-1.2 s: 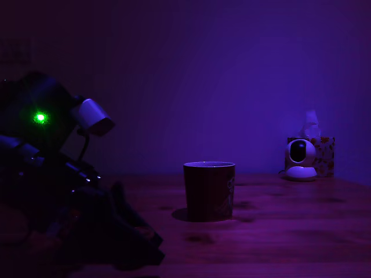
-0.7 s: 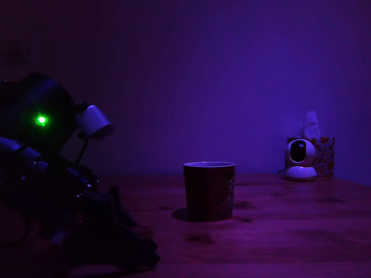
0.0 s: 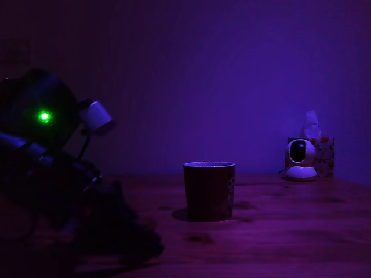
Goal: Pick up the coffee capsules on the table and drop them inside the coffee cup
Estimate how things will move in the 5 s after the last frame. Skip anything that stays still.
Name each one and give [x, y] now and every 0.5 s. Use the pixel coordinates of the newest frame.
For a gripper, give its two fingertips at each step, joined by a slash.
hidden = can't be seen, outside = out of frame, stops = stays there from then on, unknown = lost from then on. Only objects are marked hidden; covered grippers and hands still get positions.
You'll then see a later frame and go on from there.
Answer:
orange coffee capsule: [146, 226] [178, 162] [194, 121] hidden hidden hidden hidden hidden hidden hidden hidden
gripper: [158, 246]/[161, 254] [194, 170]/[199, 173] [203, 131]/[209, 133] [203, 122]/[211, 120] [200, 118]/[209, 114] [207, 139]/[216, 134] [211, 151]/[220, 147] [210, 158]/[219, 154] [206, 160]/[223, 156] [202, 164]/[222, 162] [204, 160]/[210, 159]

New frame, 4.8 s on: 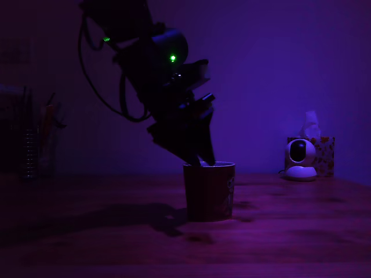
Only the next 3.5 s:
gripper: [201, 168]/[214, 166] [202, 159]/[203, 159] [179, 107]/[179, 107] [152, 69]/[152, 69] [85, 59]/[85, 59] [34, 36]/[35, 36] outside outside

